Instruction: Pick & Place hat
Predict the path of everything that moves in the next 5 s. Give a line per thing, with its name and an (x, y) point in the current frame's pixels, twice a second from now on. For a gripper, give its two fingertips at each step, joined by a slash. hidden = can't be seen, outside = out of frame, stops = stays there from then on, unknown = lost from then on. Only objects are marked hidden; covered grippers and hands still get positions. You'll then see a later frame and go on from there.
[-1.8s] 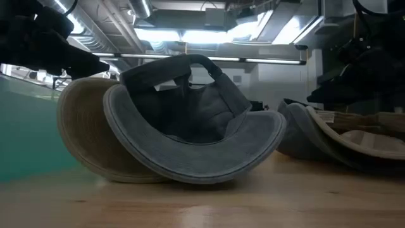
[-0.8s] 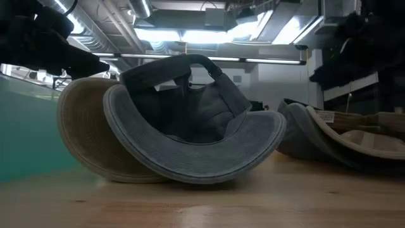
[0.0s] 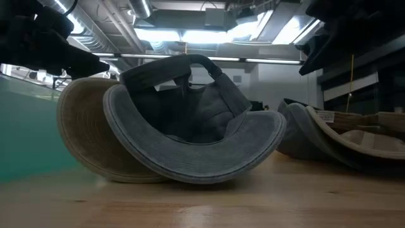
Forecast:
tan baseball cap: (361, 134) (361, 134) (361, 134) (361, 134) (361, 134) (340, 110) (305, 70) (273, 44) (244, 37) (223, 24) (220, 20)
robot's left gripper: (109, 68)/(99, 61) (109, 68)/(99, 61) (109, 68)/(99, 61) (109, 68)/(99, 61) (109, 68)/(99, 61) (109, 68)/(99, 61) (109, 68)/(99, 61) (112, 40)/(103, 25) (119, 48)/(115, 34) (136, 32)/(135, 25) (171, 26)/(178, 21)
robot's right gripper: (312, 69)/(301, 75) (317, 47)/(301, 68) (337, 63)/(325, 77) (349, 107)/(340, 103) (347, 130)/(343, 125) (336, 101)/(336, 101) (294, 18)/(294, 18) outside outside outside outside

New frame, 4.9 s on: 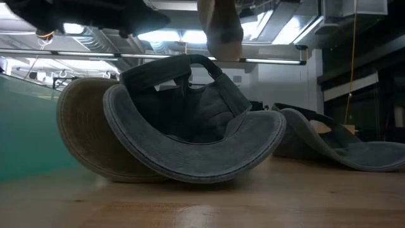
tan baseball cap: (220, 20) (220, 18) (219, 16) (219, 16) (220, 28) (209, 32) (192, 32) (192, 32) (197, 30) (196, 27) (195, 22)
robot's left gripper: (166, 25)/(171, 21) (188, 35)/(196, 30) (201, 33)/(209, 29) (203, 32)/(213, 28) (199, 33)/(200, 33) (183, 35)/(183, 36) (160, 33)/(160, 33) (157, 37)/(157, 37) (153, 33)/(153, 33) (150, 32)/(150, 32) (152, 29)/(152, 29)
robot's right gripper: outside outside outside outside outside (226, 11)/(230, 10) (237, 22)/(240, 24) (244, 17)/(242, 22) (247, 37)/(244, 42) (245, 13)/(234, 24) outside

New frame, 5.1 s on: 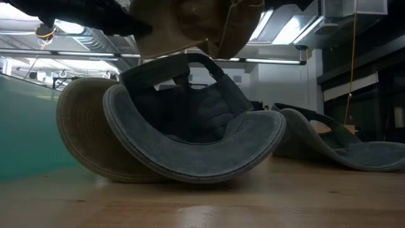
tan baseball cap: (195, 22) (194, 21) (193, 31) (192, 37) (190, 38) (193, 28) (196, 13) (194, 10) (192, 7) (189, 5) (192, 21)
robot's left gripper: (153, 29)/(152, 28) (153, 28)/(153, 28) (150, 46)/(150, 46) (149, 46)/(149, 45) (150, 44)/(150, 44) (152, 33)/(152, 33) (154, 17)/(154, 17) (155, 16)/(154, 15) (155, 15)/(155, 15) (155, 12)/(155, 11) (155, 14)/(156, 12)
robot's right gripper: outside (225, 2)/(225, 2) (220, 24)/(220, 24) (224, 24)/(224, 24) (231, 24)/(232, 24) (241, 15)/(232, 24) outside/(237, 8) outside outside/(215, 4) outside (212, 2)/(212, 3)

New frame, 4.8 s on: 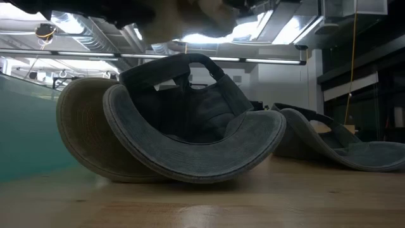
tan baseball cap: (187, 8) (198, 42) (217, 50) (251, 55) (282, 68) (293, 86) (295, 100) (297, 105) (297, 110) (305, 124) (302, 125)
robot's left gripper: (155, 15)/(155, 14) (155, 14)/(156, 7) (156, 15)/(157, 4) stops
robot's right gripper: outside (215, 10)/(215, 10) (218, 21)/(218, 21) (247, 13)/(246, 13) (274, 38)/(274, 37) (282, 59)/(282, 59) (287, 77)/(287, 77) (288, 80)/(288, 79) (286, 87)/(286, 87) (293, 109)/(293, 108) (284, 111)/(284, 111)

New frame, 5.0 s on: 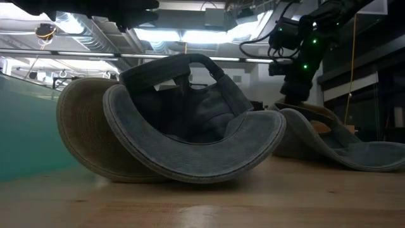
grey baseball cap: (191, 122) (191, 122) (191, 122) (191, 122) (191, 122) (191, 123) (191, 124) (208, 91) (225, 58) (219, 61) (212, 63)
tan baseball cap: (134, 129) (134, 129) (134, 129) (134, 129) (134, 129) (134, 129) (134, 129) (152, 131) (170, 132) stops
robot's left gripper: (159, 16)/(159, 5) (159, 17)/(159, 6) (159, 17)/(159, 6) (159, 19)/(159, 9) (158, 22)/(159, 12) (158, 27)/(158, 16) (158, 27)/(158, 17) (159, 22)/(157, 11) (162, 11)/(156, 7) (174, 12)/outside (173, 30)/(172, 1)
robot's right gripper: (284, 111)/(284, 111) (276, 106)/(277, 105) (273, 84)/(274, 87) (258, 54)/(253, 66) (235, 74)/(235, 83) (222, 85)/(224, 92) (224, 89)/(224, 89) (223, 60)/(223, 60) outside outside outside

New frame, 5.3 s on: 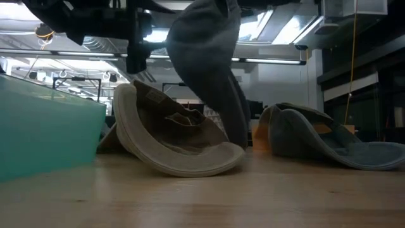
grey baseball cap: (209, 65) (218, 65) (210, 63) (206, 64) (204, 66) (205, 71) (206, 76) (205, 80) (206, 82) (207, 86) (208, 89)
robot's left gripper: (175, 43)/(175, 15) (177, 40)/(174, 10) (182, 48)/(182, 20) (185, 53)/(186, 31) (184, 50)/(185, 45) (184, 48)/(184, 45) (181, 55)/(181, 52) (179, 58)/(179, 54) (180, 61)/(181, 58) (183, 54)/(183, 51) (184, 58)/(184, 53)
robot's right gripper: outside (217, 3)/(216, 3) outside (210, 3)/(210, 3) (212, 10)/(212, 11) (227, 38)/(226, 40) (236, 46)/(234, 47) (239, 27)/(236, 33) (216, 10)/(213, 17) (197, 65)/(197, 66) (185, 72)/(185, 74)

